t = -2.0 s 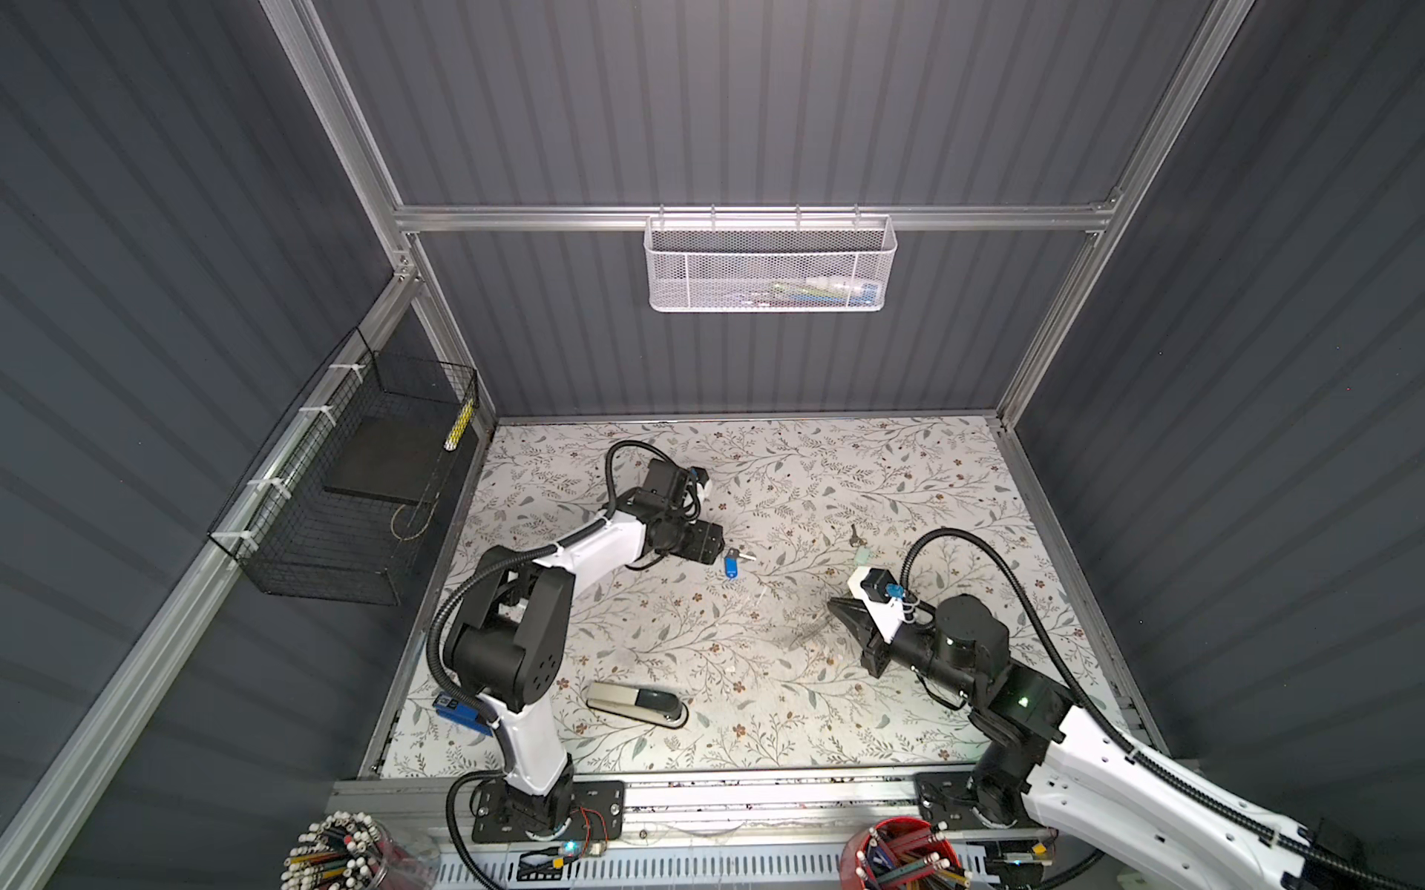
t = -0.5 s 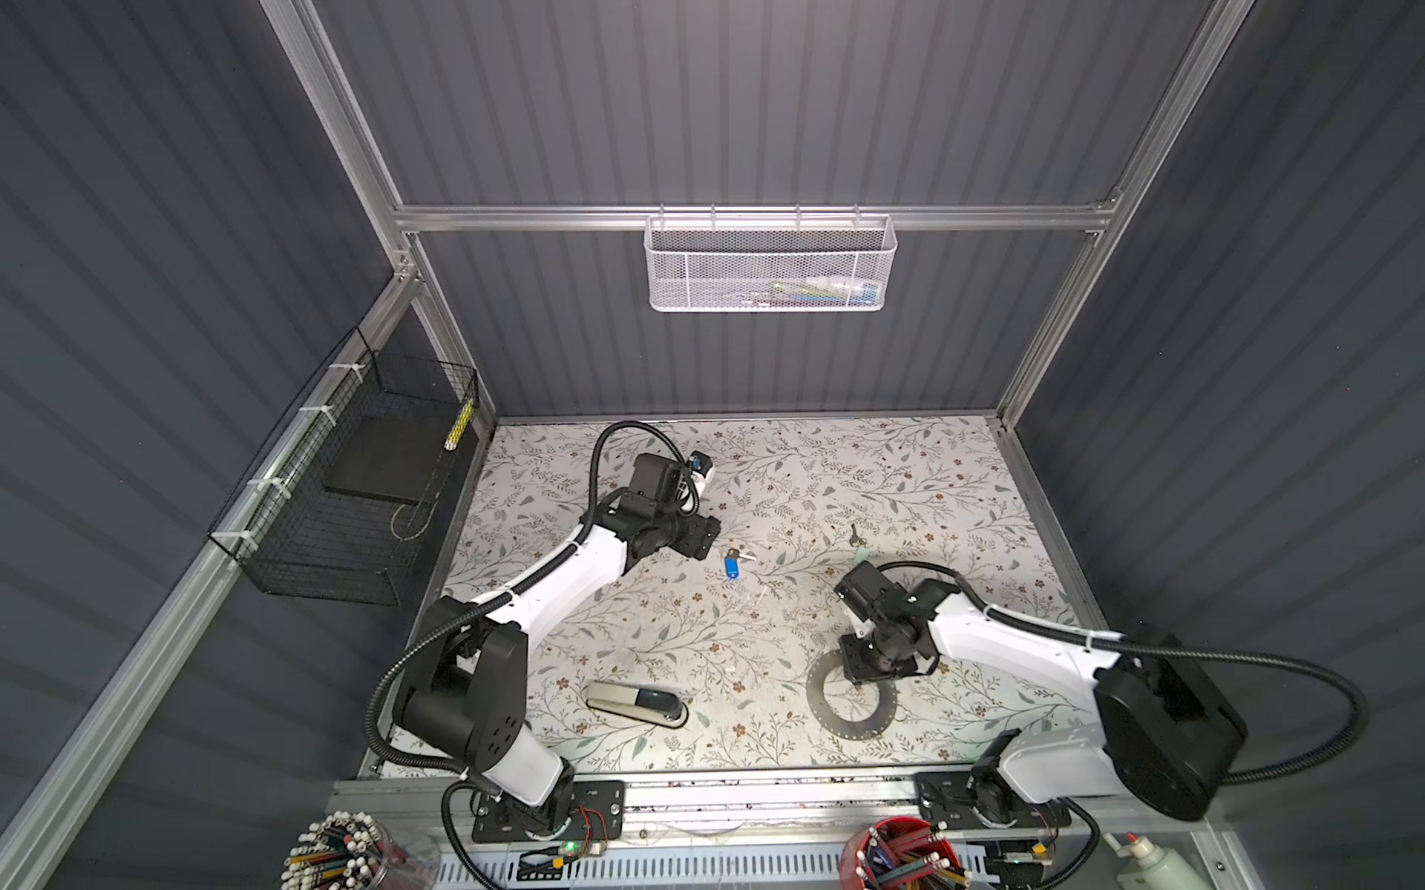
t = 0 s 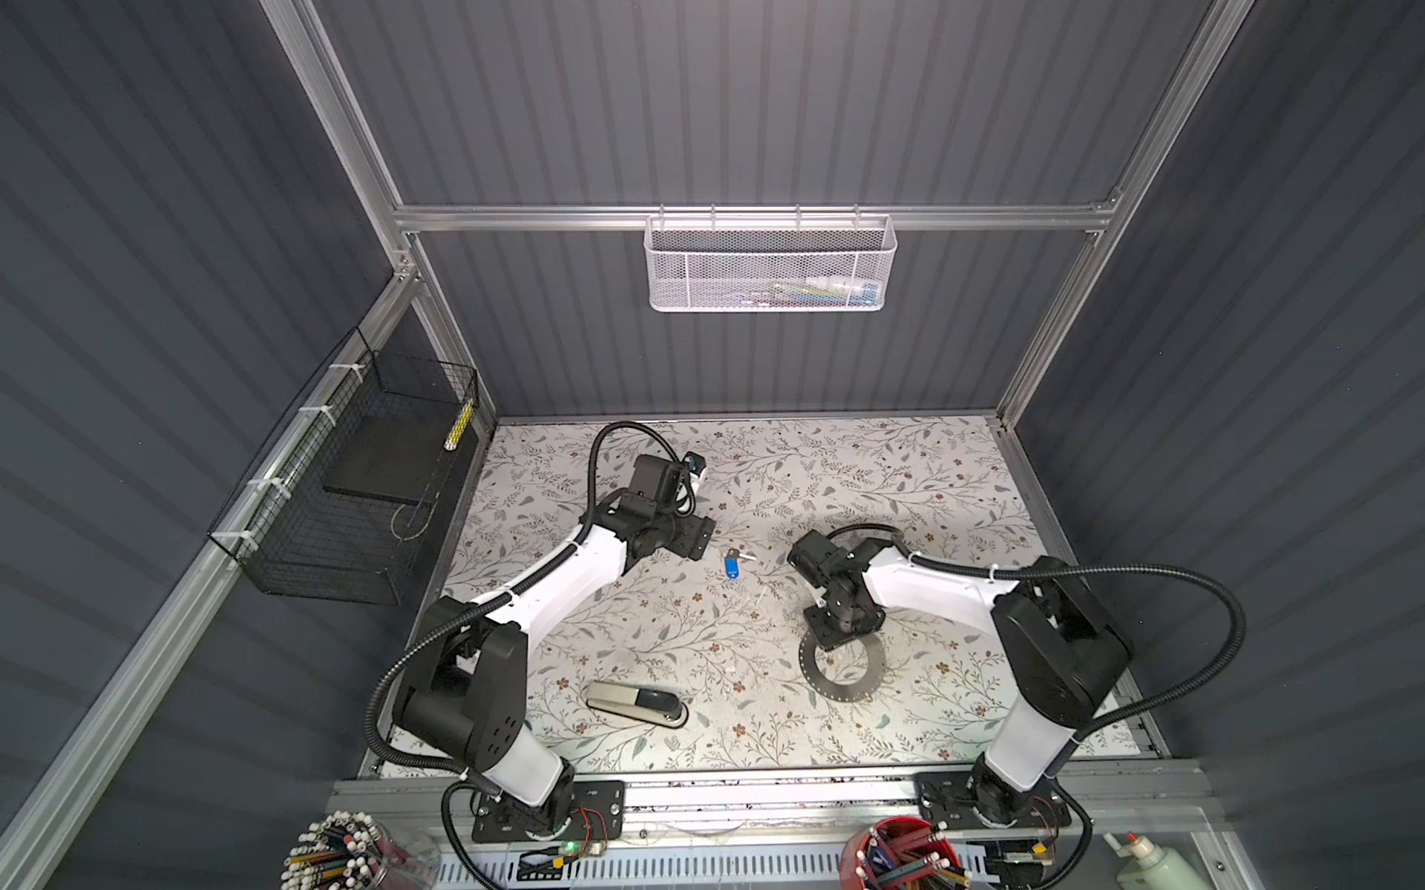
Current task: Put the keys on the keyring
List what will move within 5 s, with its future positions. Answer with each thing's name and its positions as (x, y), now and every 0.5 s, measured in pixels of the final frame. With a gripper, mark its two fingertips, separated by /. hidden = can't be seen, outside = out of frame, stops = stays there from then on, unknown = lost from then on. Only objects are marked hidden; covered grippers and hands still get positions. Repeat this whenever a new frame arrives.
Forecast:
large perforated metal keyring disc: (842, 661) (826, 623) (824, 621) (824, 621) (824, 621) (820, 617) (812, 609) (796, 625) (799, 630) (804, 634) (794, 653)
robot's left gripper: (668, 511)/(709, 531) (663, 510)/(705, 530) (673, 511)/(712, 530) (677, 511)/(715, 530) (679, 512)/(716, 530) (680, 512)/(716, 530) (683, 516)/(719, 534) (696, 530)/(725, 554) (736, 586)/(746, 616) (762, 604)/(767, 633) (775, 613)/(777, 639)
robot's right gripper: (824, 642)/(844, 633) (798, 597)/(820, 583) (850, 671)/(869, 664) (853, 670)/(866, 666) (851, 664)/(863, 660) (854, 663)/(854, 663) (836, 635)/(836, 635) (809, 605)/(809, 604) (797, 619)/(797, 618) (792, 631)/(792, 631) (792, 638)/(792, 637)

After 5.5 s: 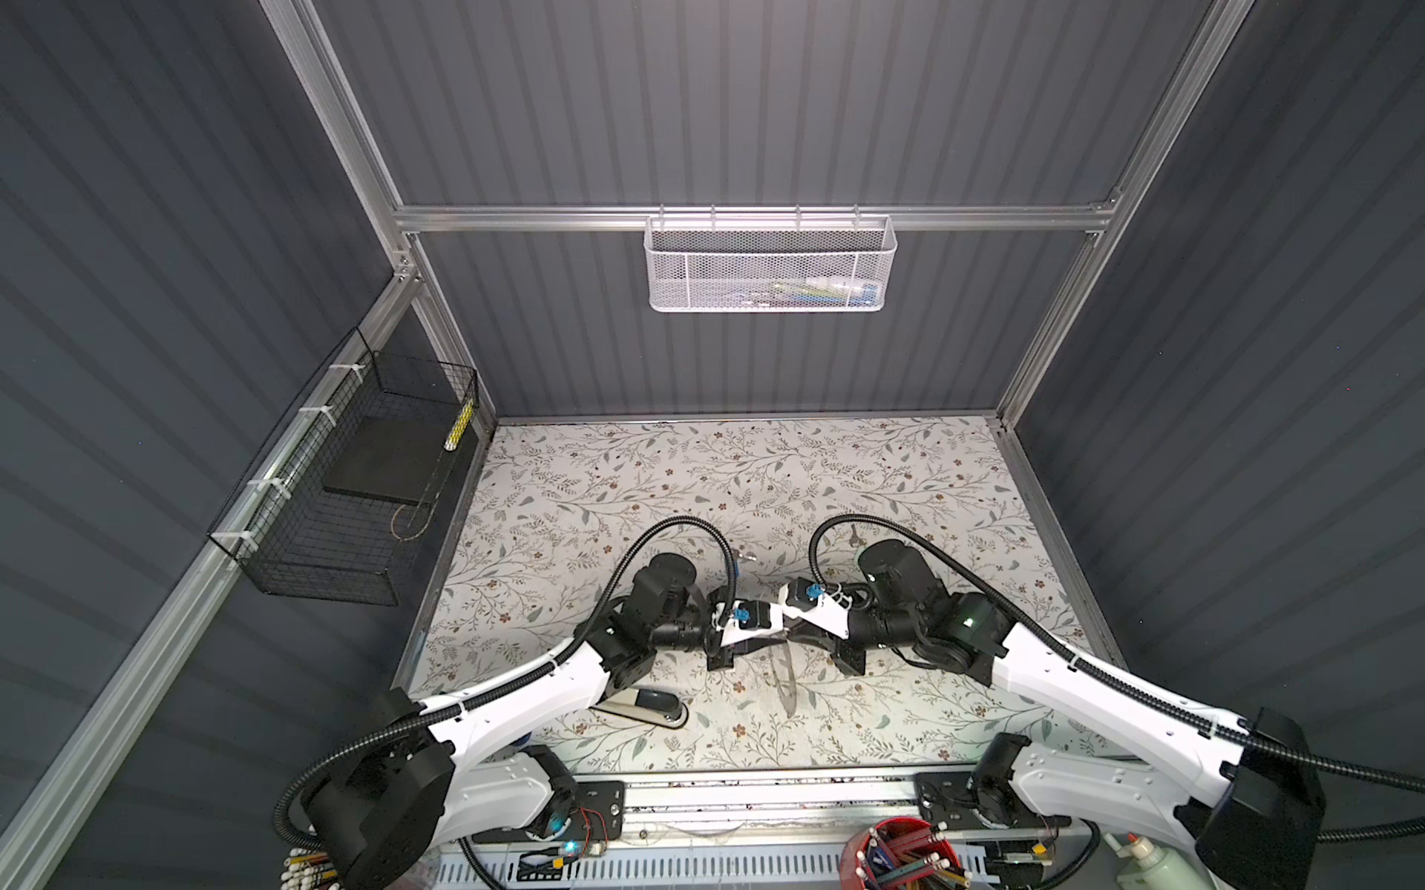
robot's left gripper: (783, 623)/(784, 640) (789, 632)/(789, 633) (791, 627)/(791, 628) (798, 611)/(798, 611) (800, 610)/(800, 611) (801, 611)/(801, 612) (801, 616)/(802, 616) (792, 604)/(794, 630) (790, 617)/(790, 640) (803, 625)/(802, 640) (804, 632)/(804, 633)
robot's right gripper: (790, 636)/(790, 636) (792, 639)/(793, 638) (818, 639)/(824, 620) (799, 629)/(804, 615) (797, 621)/(798, 614) (799, 621)/(801, 615) (801, 623)/(802, 623) (806, 633)/(806, 633) stops

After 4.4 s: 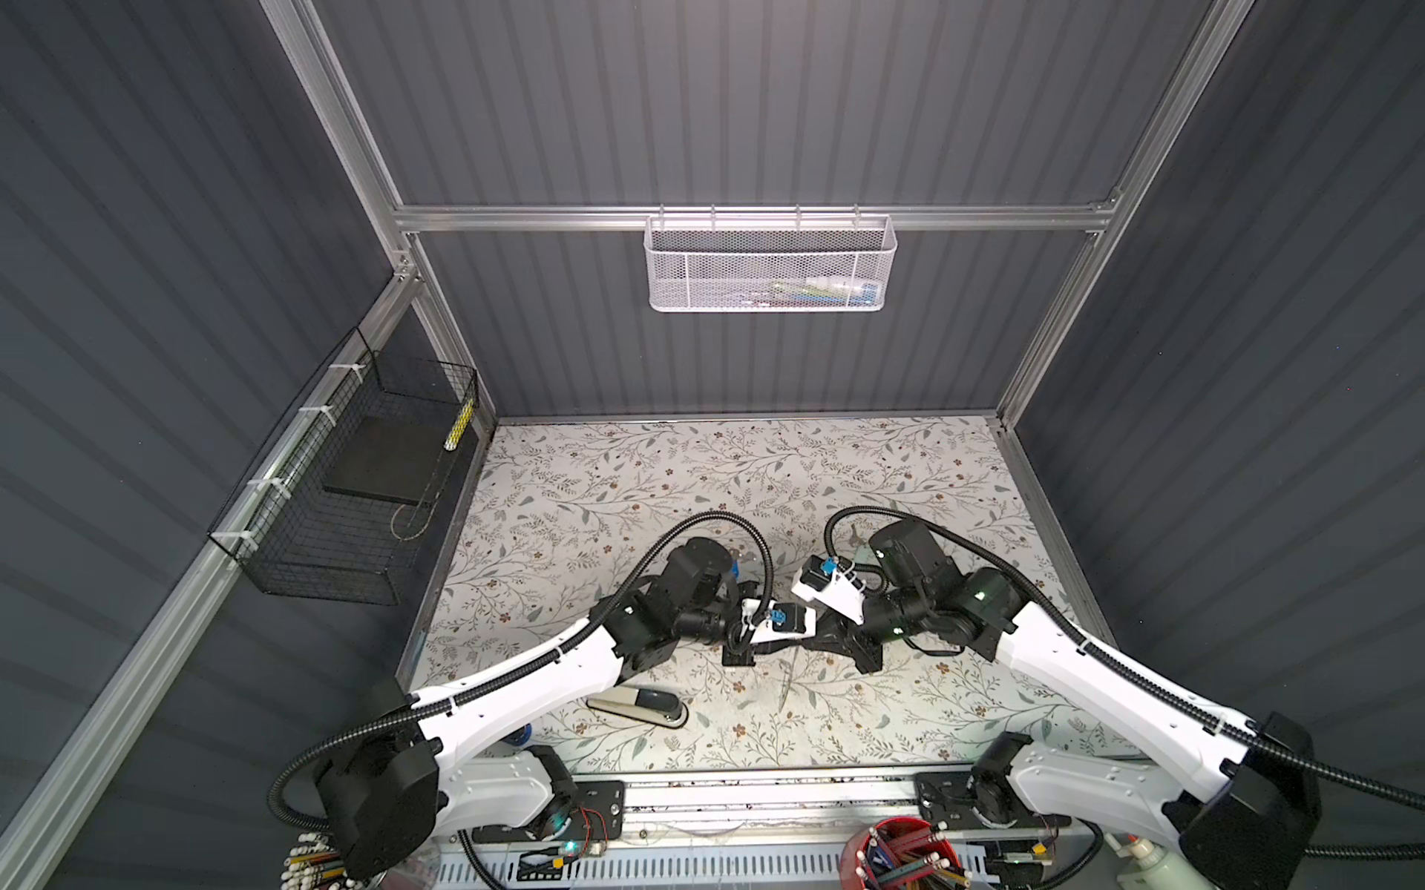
robot's left gripper: (802, 623)/(802, 641) (804, 632)/(804, 633) (795, 641)/(795, 642) (801, 619)/(801, 619) (809, 615)/(809, 616) (813, 621)/(813, 622) (815, 618)/(816, 627) (813, 595)/(812, 618) (799, 617)/(797, 637) (811, 619)/(809, 635) (812, 629)/(812, 634)
robot's right gripper: (804, 644)/(804, 644) (806, 643)/(806, 643) (817, 635)/(824, 608) (817, 633)/(827, 607) (818, 633)/(824, 617) (812, 627)/(814, 622) (814, 630)/(815, 630) stops

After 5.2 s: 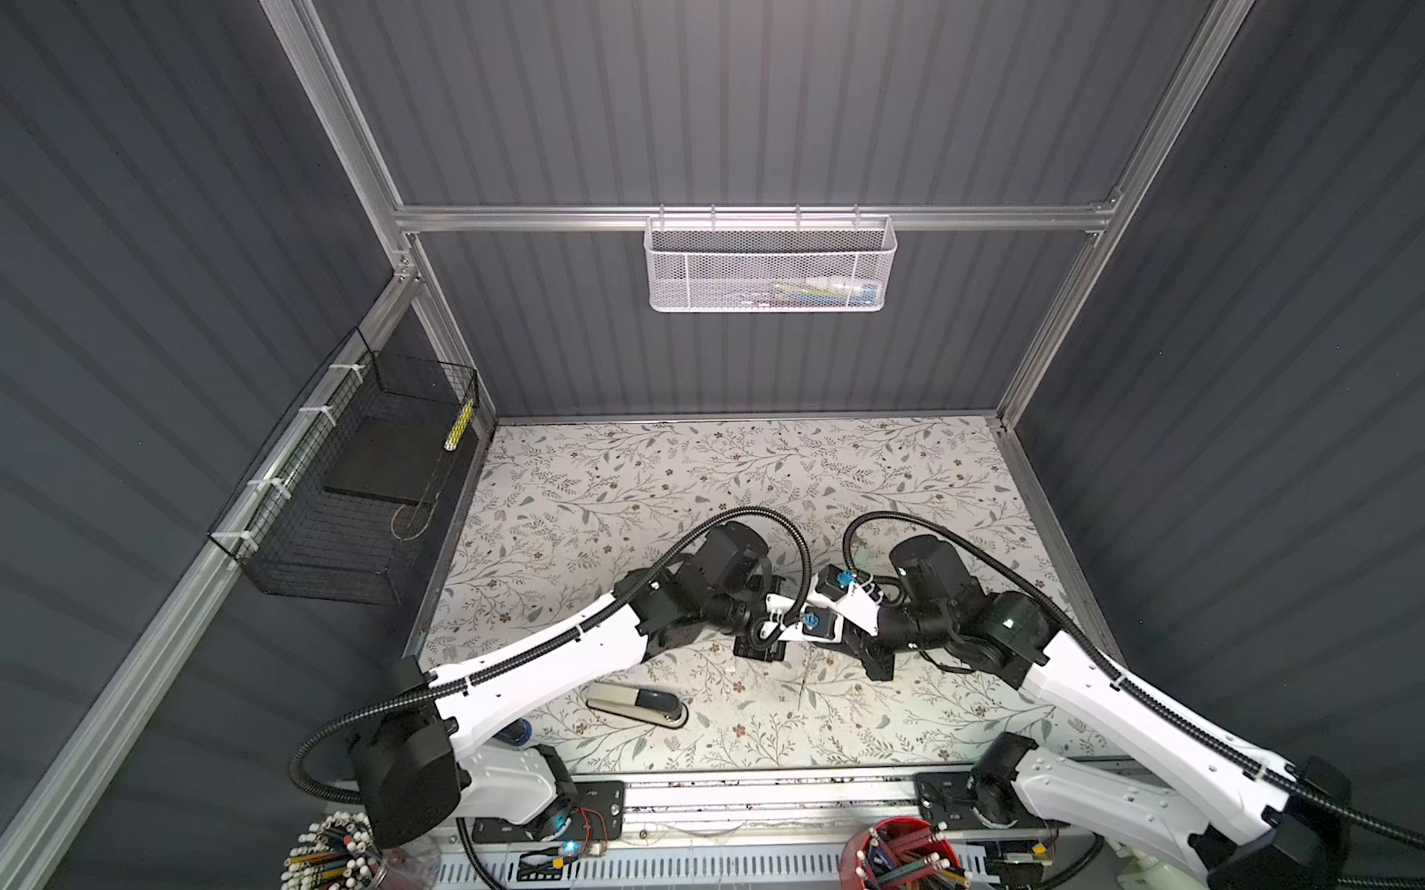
robot's left gripper: (814, 631)/(814, 632) (793, 612)/(793, 613) (805, 594)/(805, 595) (808, 591)/(809, 591) (810, 593)/(810, 594) (809, 593)/(809, 594) (792, 569)/(795, 597) (802, 595)/(801, 622) (804, 592)/(804, 611) stops
robot's right gripper: (815, 641)/(815, 641) (838, 629)/(845, 607) (821, 620)/(827, 602) (815, 607)/(819, 594) (813, 599)/(815, 593) (812, 599)/(812, 599) (818, 608)/(818, 608) (815, 609)/(815, 609) (813, 612)/(813, 612) (811, 613)/(811, 613) (815, 612)/(819, 601)

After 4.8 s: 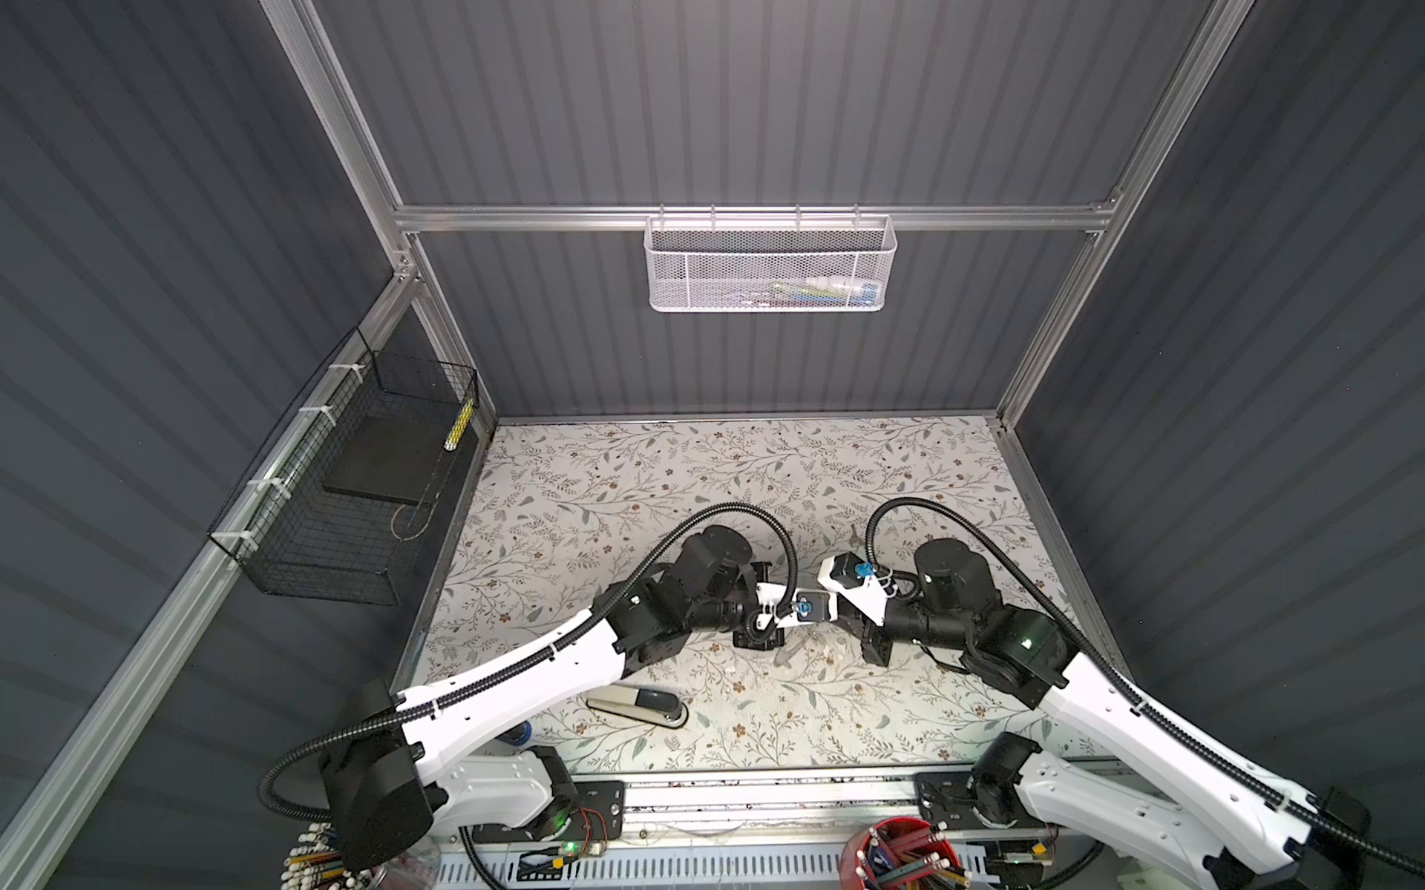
robot's left gripper: (809, 603)/(809, 603) (808, 604)/(808, 604) (811, 601)/(811, 602) (813, 607)/(814, 607) (811, 598)/(813, 616) (744, 531)/(775, 577) (706, 549)/(740, 572) (708, 558)/(726, 564) (714, 552)/(730, 557) (725, 555)/(730, 557) (730, 558)/(731, 558)

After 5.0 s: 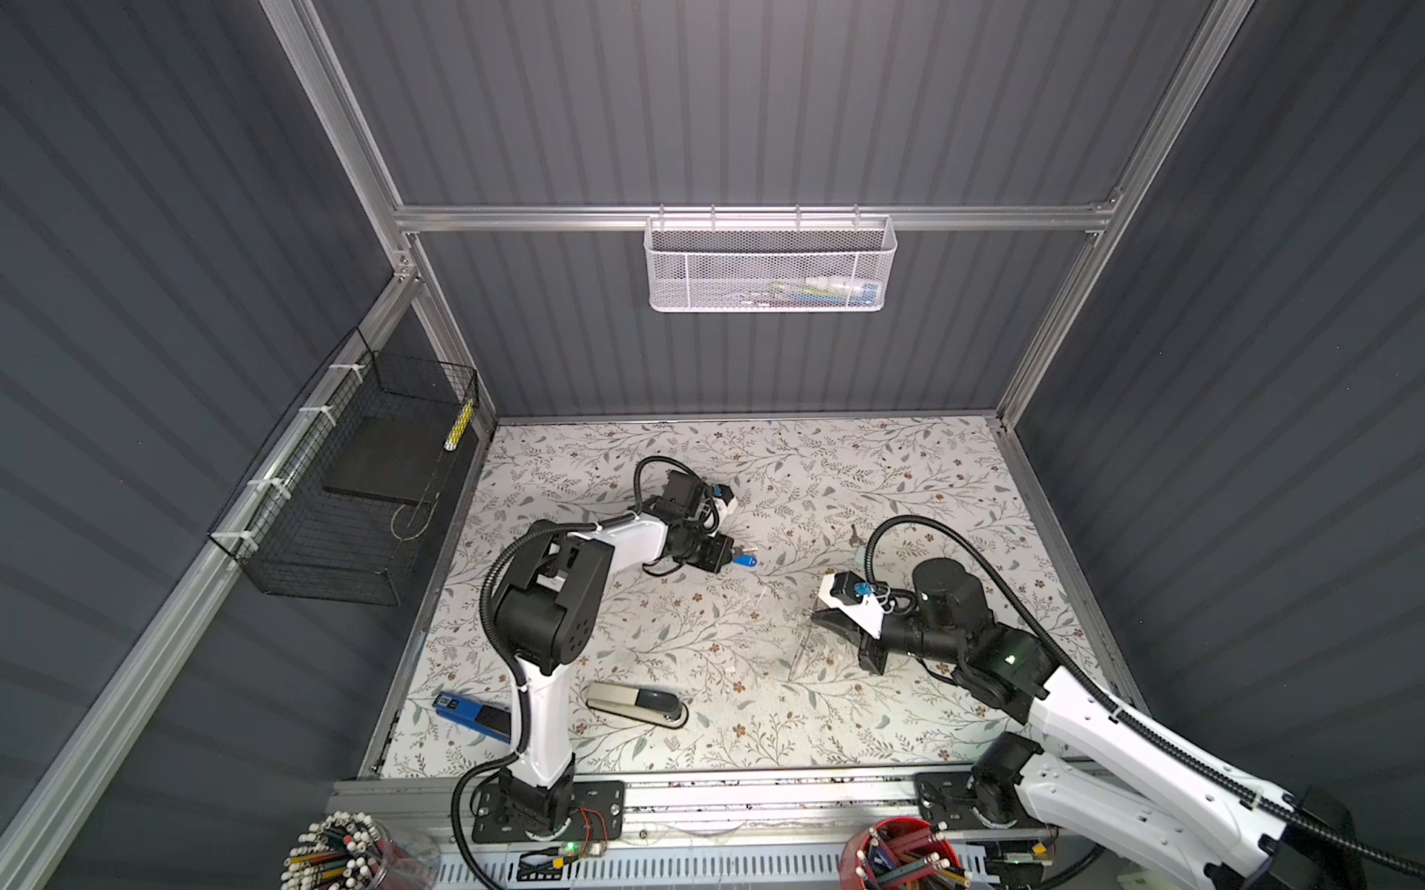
large perforated metal keyring disc: (804, 647) (806, 645) (809, 633) (812, 621) (811, 617) (809, 619) (806, 621) (803, 623) (799, 625) (794, 631) (788, 636)
key with blue tag: (744, 558) (730, 558) hidden hidden hidden hidden (804, 599) hidden hidden hidden hidden
robot's left gripper: (730, 558)/(731, 558) (737, 549)/(737, 549) (767, 562)/(767, 562) (796, 592)/(797, 593) (808, 590)/(808, 590) (806, 586)/(806, 586) (804, 587)/(804, 587) (804, 587)/(812, 605) (792, 577)/(800, 607) (798, 589)/(800, 603) (793, 589)/(796, 610)
robot's right gripper: (814, 617)/(814, 617) (817, 613)/(817, 613) (828, 589)/(828, 588) (824, 583)/(825, 582) (821, 589)/(821, 588) (822, 590)/(822, 590) (823, 593)/(823, 592) (822, 595)/(822, 594) (814, 592)/(814, 592) (804, 603)/(804, 602) (803, 605)/(803, 605)

